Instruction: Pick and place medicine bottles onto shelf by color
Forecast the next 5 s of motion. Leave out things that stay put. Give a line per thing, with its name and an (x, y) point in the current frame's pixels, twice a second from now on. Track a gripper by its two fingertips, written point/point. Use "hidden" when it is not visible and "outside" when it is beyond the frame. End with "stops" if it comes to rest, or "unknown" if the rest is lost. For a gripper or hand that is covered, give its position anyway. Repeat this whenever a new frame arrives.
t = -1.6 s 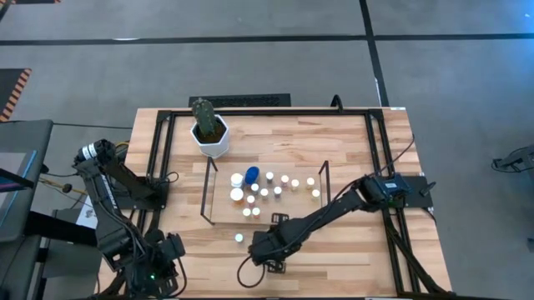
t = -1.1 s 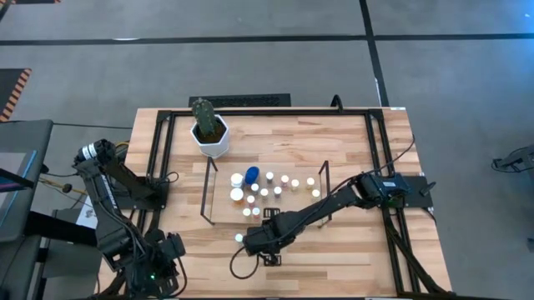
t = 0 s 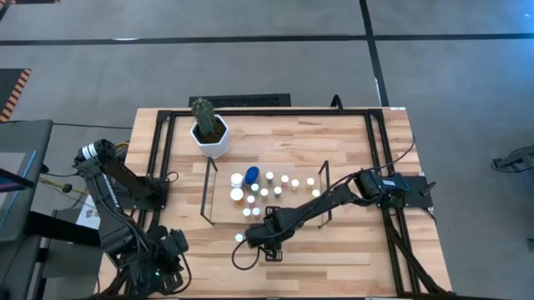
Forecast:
teal bottle with white cap: hidden hidden hidden (295, 213) (304, 206) (293, 201) (285, 198) stops
robot's left gripper: (180, 262)/(182, 269) (183, 260)/(185, 267) (210, 248)/(213, 255) (265, 224)/(266, 230) (277, 205)/(279, 214) (277, 193)/(282, 201) (272, 192)/(280, 198) (280, 199)/(286, 205) (283, 194)/(287, 198) stops
robot's right gripper: (269, 243)/(269, 231) (268, 244)/(268, 237) (285, 247)/(283, 239) (300, 220)/(300, 210) (311, 213)/(310, 203) (297, 206)/(297, 197) (289, 203)/(290, 193) (286, 203)/(286, 193) (292, 204)/(292, 194) stops

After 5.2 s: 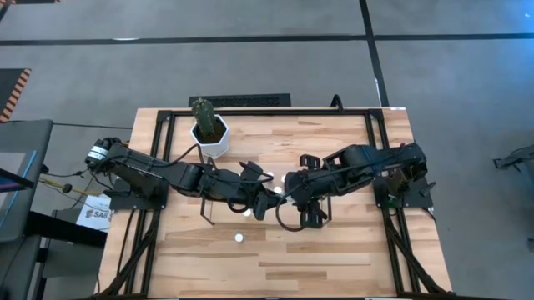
teal bottle with white cap: (285, 197) (295, 182) (292, 191) (291, 178) (290, 177) (289, 176) (298, 171) (312, 178) hidden hidden hidden
robot's left gripper: (284, 197)/(285, 200) (292, 185)/(293, 187) (291, 187)/(290, 194) (289, 177)/(290, 184) (289, 175)/(290, 182) (288, 173)/(289, 180) (288, 169)/(290, 184) (273, 186)/(277, 202) (255, 218)/(260, 230) (251, 224)/(256, 237) (250, 224)/(255, 237)
robot's right gripper: (292, 205)/(293, 191) (320, 200)/(319, 181) (325, 183)/(324, 166) (301, 185)/(304, 172) (292, 186)/(294, 173) (292, 182)/(294, 176) (297, 177)/(298, 171) (316, 178)/(319, 171) (305, 195)/(307, 187) (298, 205)/(299, 197) (288, 207)/(289, 200)

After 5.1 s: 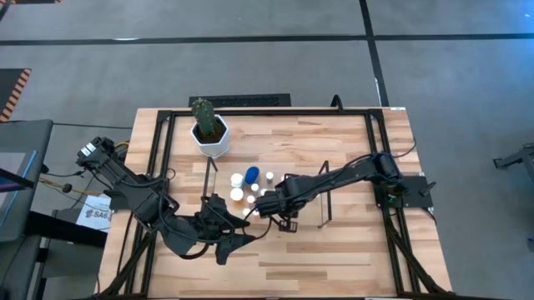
robot's left gripper: (250, 225)/(255, 238) (250, 225)/(255, 238) (250, 225)/(255, 238) (249, 222)/(255, 235) (238, 249)/(248, 258) (234, 248)/(247, 250) (234, 236)/(248, 237) (233, 234)/(246, 236) (236, 235)/(244, 237) (240, 237)/(245, 238) (261, 230)/(266, 233)
robot's right gripper: (288, 208)/(289, 200) (286, 207)/(287, 200) (282, 208)/(284, 198) (289, 205)/(292, 190) (304, 211)/(305, 196) (311, 221)/(310, 204) (315, 218)/(313, 202) (312, 212)/(311, 196) (311, 209)/(310, 193) (312, 209)/(312, 193) (321, 206)/(320, 190)

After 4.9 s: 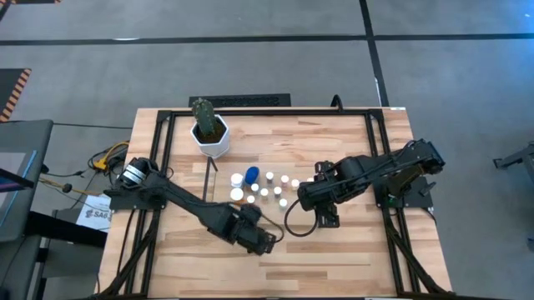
robot's left gripper: (256, 234)/(260, 236) (268, 217)/(272, 220) (270, 209)/(274, 212) (270, 205)/(273, 210) (269, 204)/(272, 208) (269, 204)/(272, 208) (270, 203)/(273, 207) (270, 203)/(273, 207) (270, 204)/(272, 209) (265, 204)/(266, 209) (264, 205)/(265, 211)
robot's right gripper: (318, 207)/(317, 191) (326, 201)/(325, 184) (344, 196)/(346, 179) (339, 208)/(340, 194) (343, 203)/(343, 190) (352, 197)/(348, 187) (342, 183)/(340, 177) (337, 176)/(337, 171) stops

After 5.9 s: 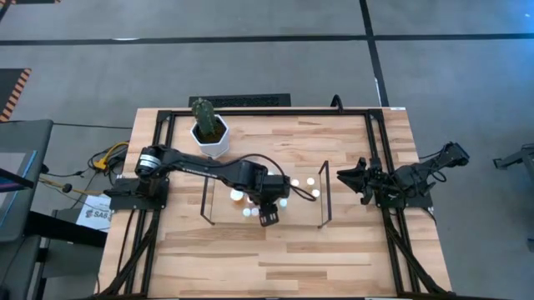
robot's left gripper: (270, 201)/(273, 210) (271, 181)/(274, 193) (224, 153)/(228, 166) (198, 153)/(201, 164) (202, 155)/(204, 165) (204, 153)/(207, 163) (203, 152)/(207, 160) (202, 150)/(206, 158) (204, 155)/(209, 163) stops

